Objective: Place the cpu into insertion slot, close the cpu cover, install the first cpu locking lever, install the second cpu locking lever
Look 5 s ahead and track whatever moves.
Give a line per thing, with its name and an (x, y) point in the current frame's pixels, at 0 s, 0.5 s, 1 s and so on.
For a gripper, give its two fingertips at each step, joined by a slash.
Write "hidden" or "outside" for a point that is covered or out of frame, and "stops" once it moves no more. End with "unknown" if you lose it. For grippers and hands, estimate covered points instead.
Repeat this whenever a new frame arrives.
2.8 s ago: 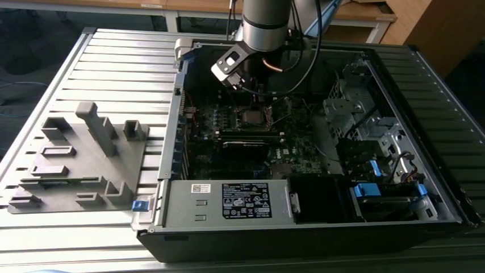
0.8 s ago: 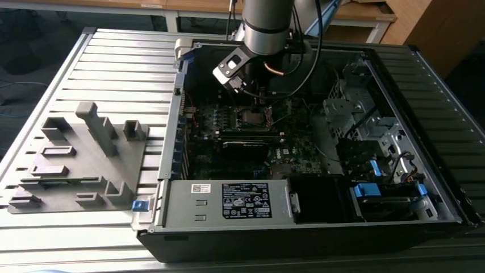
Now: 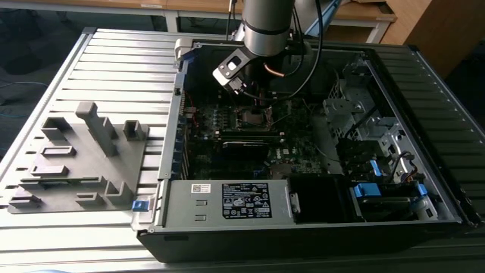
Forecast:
gripper: (258, 112)/(258, 111) (258, 112)/(258, 111) (258, 112)/(258, 111) (258, 110)/(258, 109) (259, 106)/(259, 106) (259, 103)/(259, 103) (259, 102)/(259, 101) stops

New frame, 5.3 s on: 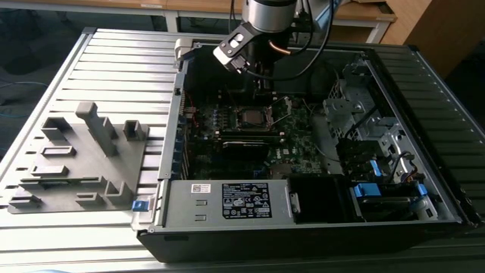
gripper: (260, 99)/(260, 99) (262, 99)/(262, 99) (265, 99)/(265, 99) (267, 99)/(267, 99) stops

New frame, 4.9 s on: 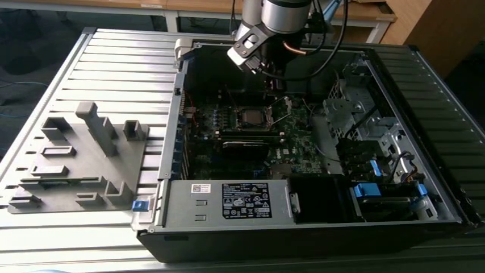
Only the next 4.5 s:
gripper: (270, 99)/(270, 99) (271, 99)/(271, 99) (273, 99)/(272, 99) (275, 99)/(275, 99) (278, 99)/(278, 99) (282, 99)/(282, 99) (286, 99)/(286, 99) (289, 99)/(289, 99) (293, 99)/(293, 98) (297, 98)/(296, 98)

